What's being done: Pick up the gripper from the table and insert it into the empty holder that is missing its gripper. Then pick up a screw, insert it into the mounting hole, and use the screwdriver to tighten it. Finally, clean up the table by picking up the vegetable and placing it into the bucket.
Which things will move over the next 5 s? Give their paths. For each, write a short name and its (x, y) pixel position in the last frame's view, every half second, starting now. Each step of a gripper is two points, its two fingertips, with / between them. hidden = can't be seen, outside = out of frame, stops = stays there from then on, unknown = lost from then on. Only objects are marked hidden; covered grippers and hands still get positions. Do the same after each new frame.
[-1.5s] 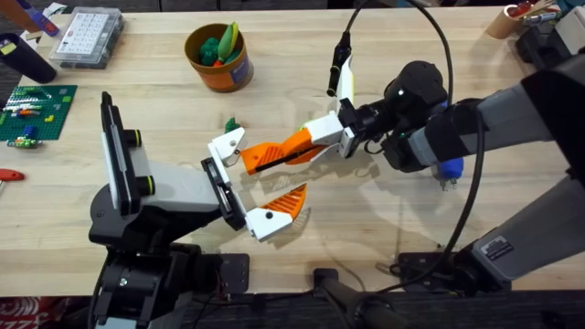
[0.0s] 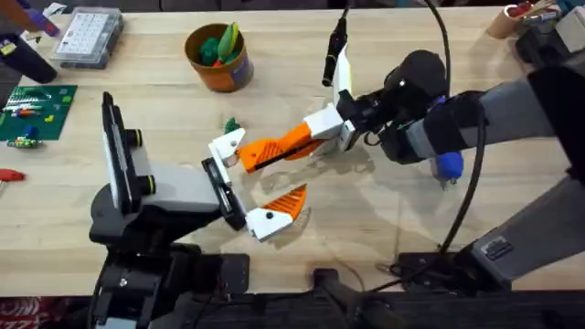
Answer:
orange ribbed gripper finger: (262, 154) (262, 153) (261, 153) (259, 152) (259, 151) (252, 151) (250, 151) (250, 149) (249, 147) stops
robot's right gripper: (283, 148)/(283, 148) (283, 147)/(283, 147) (283, 147)/(283, 147) (279, 145)/(279, 145) (277, 143)/(277, 143) (266, 146)/(266, 146) (266, 146)/(266, 146) (264, 144)/(264, 144) (262, 140)/(262, 140) (261, 136)/(261, 136) (260, 136)/(260, 136)

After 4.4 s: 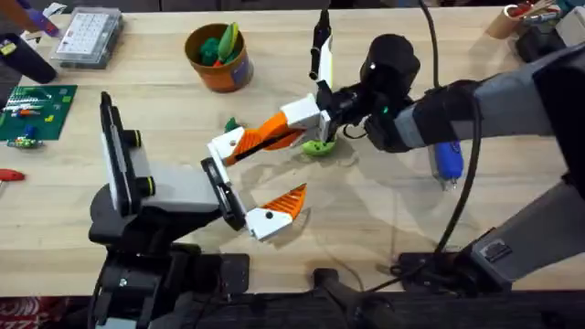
robot's right gripper: (262, 135)/(262, 135) (260, 135)/(260, 135) (259, 133)/(259, 133) (260, 135)/(260, 135) (260, 135)/(260, 135) (260, 135)/(260, 135) (255, 117)/(261, 143) (256, 113)/(265, 143) (274, 62)/(282, 94) (306, 12)/(331, 29) (362, 22)/(402, 20)

